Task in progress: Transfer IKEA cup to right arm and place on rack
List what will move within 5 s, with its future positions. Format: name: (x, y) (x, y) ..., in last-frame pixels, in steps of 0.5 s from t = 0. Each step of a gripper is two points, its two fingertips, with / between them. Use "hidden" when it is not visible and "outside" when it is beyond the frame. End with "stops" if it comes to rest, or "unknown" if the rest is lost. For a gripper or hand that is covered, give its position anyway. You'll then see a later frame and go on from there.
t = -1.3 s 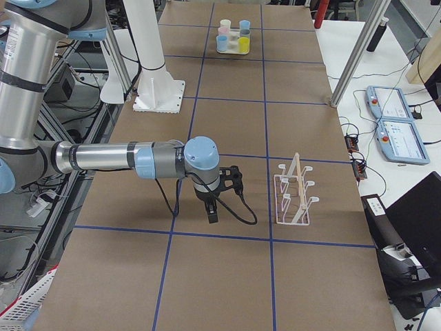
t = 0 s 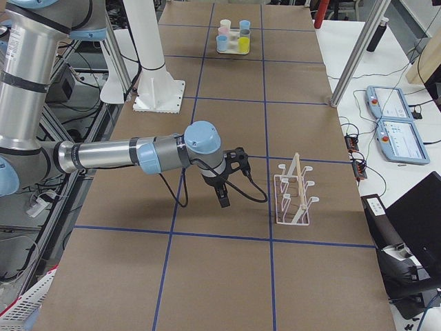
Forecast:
light blue cup: (245, 26) (245, 26) (245, 26) (245, 26) (244, 26) (244, 26) (243, 26) (249, 21) (255, 15) (261, 12) (266, 15)
robot's left gripper: outside outside outside (246, 9)/(245, 14) (245, 15)/(244, 21) (244, 20)/(243, 23) (244, 22)/(244, 23) (245, 20)/(245, 20) (252, 8)/(252, 9) (260, 5)/(260, 5) (266, 4)/(266, 4)
robot's right gripper: (221, 175)/(227, 197) (228, 150)/(233, 170) (232, 132)/(235, 151) (231, 130)/(234, 147) (231, 130)/(234, 147) (231, 130)/(233, 147) (231, 130)/(233, 147) (234, 123)/(238, 141) (249, 105)/(255, 120) (259, 89)/(268, 103) (266, 79)/(279, 88)

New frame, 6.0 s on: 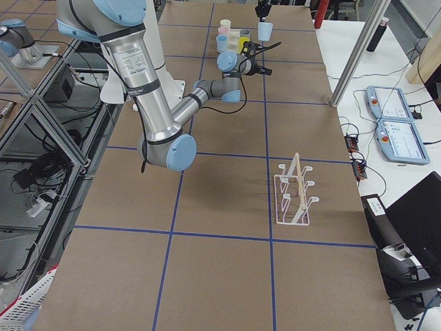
light blue cup: (265, 31) (259, 37) (257, 43) (257, 47) (256, 50) (256, 51) (256, 51) (257, 55) (258, 62) (260, 70) (262, 81)
robot's left gripper: (262, 26)/(262, 26) (255, 34)/(256, 34) (254, 43)/(254, 43) (254, 44)/(254, 44) (253, 46)/(253, 46) (253, 46)/(253, 46) (253, 46)/(253, 46) (253, 46)/(253, 46) (251, 45)/(255, 44) (257, 37)/(264, 36) (266, 26)/(270, 26)
robot's right gripper: (255, 68)/(270, 72) (254, 65)/(269, 68) (251, 59)/(266, 63) (248, 58)/(263, 60) (248, 55)/(263, 57) (250, 56)/(263, 57) (249, 56)/(262, 57) (251, 56)/(262, 57) (252, 58)/(263, 59) (254, 74)/(265, 75) (257, 87)/(268, 88)

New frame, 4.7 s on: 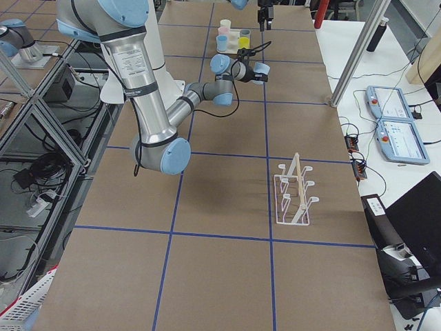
light blue cup: (260, 73) (264, 88) (271, 116) (280, 145) (287, 165) (290, 168) (294, 171) (292, 176) (289, 180) (285, 183) (281, 185)
robot's left gripper: (262, 32)/(268, 31) (267, 18)/(270, 19) (264, 10)/(265, 13) (262, 10)/(262, 12) stops
robot's right gripper: (256, 80)/(266, 80) (260, 100)/(271, 100) (269, 132)/(282, 126) (278, 162)/(291, 151) (288, 177)/(299, 165) (293, 180)/(304, 168) (295, 182)/(305, 171) (293, 186)/(303, 174) (291, 189)/(301, 177) (290, 187)/(301, 175) (292, 168)/(304, 154)

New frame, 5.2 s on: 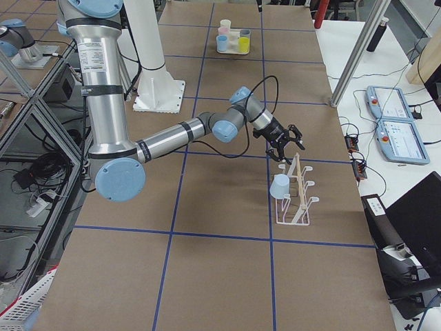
grey cup: (245, 35) (245, 35) (245, 35) (245, 35) (245, 35) (245, 35) (245, 35) (245, 35) (248, 32) (256, 24) (261, 20)
robot's left gripper: (259, 9)/(260, 12) (256, 7)/(255, 10) (250, 4)/(249, 9) (246, 15)/(244, 21) (246, 23)/(245, 30) (247, 28)/(246, 33) (246, 30)/(246, 33) (244, 32)/(244, 32) (251, 21)/(251, 21) (257, 17)/(257, 17) (262, 14)/(262, 14)
robot's right gripper: (288, 160)/(301, 147) (273, 141)/(292, 133) (261, 121)/(278, 125) (257, 111)/(272, 118) (257, 108)/(271, 115) (256, 108)/(271, 115) (256, 108)/(271, 115) (256, 108)/(271, 115) (254, 106)/(269, 113) (252, 99)/(267, 106) (255, 86)/(271, 92)

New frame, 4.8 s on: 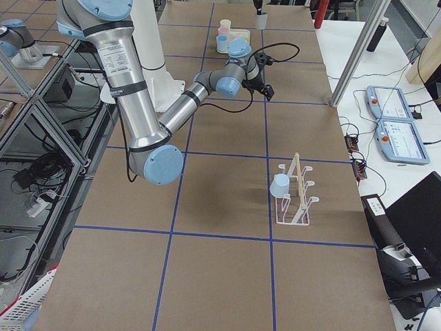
grey cup: (260, 21) (262, 19) (261, 21) (258, 30) (255, 38) (253, 41) stops
robot's left gripper: (259, 16)/(259, 16) (263, 14)/(263, 13) (257, 19)/(257, 19) (251, 31)/(251, 31) (252, 35)/(252, 35) (250, 39)/(251, 38) (249, 41)/(249, 41) stops
robot's right gripper: (253, 93)/(269, 99) (256, 83)/(271, 87) (254, 71)/(270, 74) (251, 61)/(267, 63) (245, 54)/(260, 56) (241, 51)/(256, 53) (242, 50)/(257, 52) (243, 50)/(258, 52) (244, 50)/(258, 52) stops

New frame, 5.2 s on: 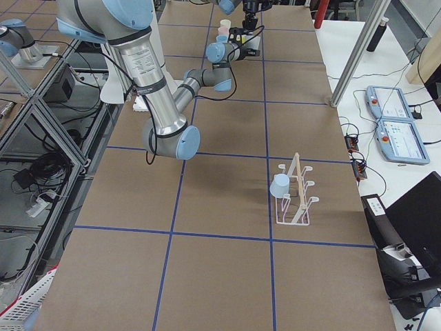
grey cup: (252, 43) (260, 50) (268, 57) (276, 64) (288, 85) (300, 108) (312, 130) (320, 151) (323, 163) (323, 171) (324, 178)
robot's left gripper: (248, 41)/(249, 41) (246, 39)/(252, 38) (252, 36)/(258, 34) (257, 29)/(259, 30) (255, 24)/(255, 26) (254, 20)/(253, 23) stops
robot's right gripper: (248, 51)/(259, 52) (248, 51)/(259, 53) (255, 59)/(266, 60) (269, 72)/(280, 73) (281, 87)/(294, 84) (298, 117)/(311, 107) (312, 138)/(324, 127) (323, 162)/(333, 151) (327, 179)/(337, 168) (327, 186)/(337, 175) (325, 188)/(335, 177)

